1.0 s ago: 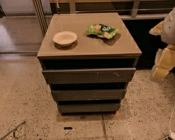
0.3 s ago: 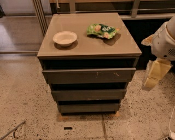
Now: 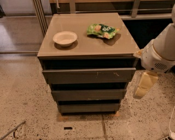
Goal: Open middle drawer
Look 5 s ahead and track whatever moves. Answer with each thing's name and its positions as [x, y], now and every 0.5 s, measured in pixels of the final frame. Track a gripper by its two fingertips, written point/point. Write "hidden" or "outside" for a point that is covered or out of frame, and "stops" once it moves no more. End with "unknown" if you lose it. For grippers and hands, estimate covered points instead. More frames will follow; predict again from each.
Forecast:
robot gripper: [134, 55]/[137, 98] [128, 68]/[131, 107] [126, 71]/[129, 109] [120, 82]/[123, 116] [114, 91]/[116, 121] [114, 91]/[116, 120] [115, 91]/[116, 120] [112, 90]/[114, 117] [110, 88]/[111, 115] [108, 87]/[109, 113] [105, 86]/[106, 111]

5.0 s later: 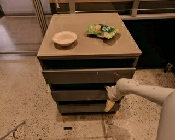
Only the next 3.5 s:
dark gray drawer: [89, 93] [89, 93] [89, 93] [89, 93] [89, 93] [89, 95] [89, 97] [89, 98]
robot gripper: [105, 86]/[106, 111] [104, 86]/[105, 109] [104, 86]/[105, 108] [104, 87]/[105, 109] [104, 87]/[106, 110] [105, 90]/[107, 113] [106, 93]/[108, 116] [106, 94]/[109, 118]

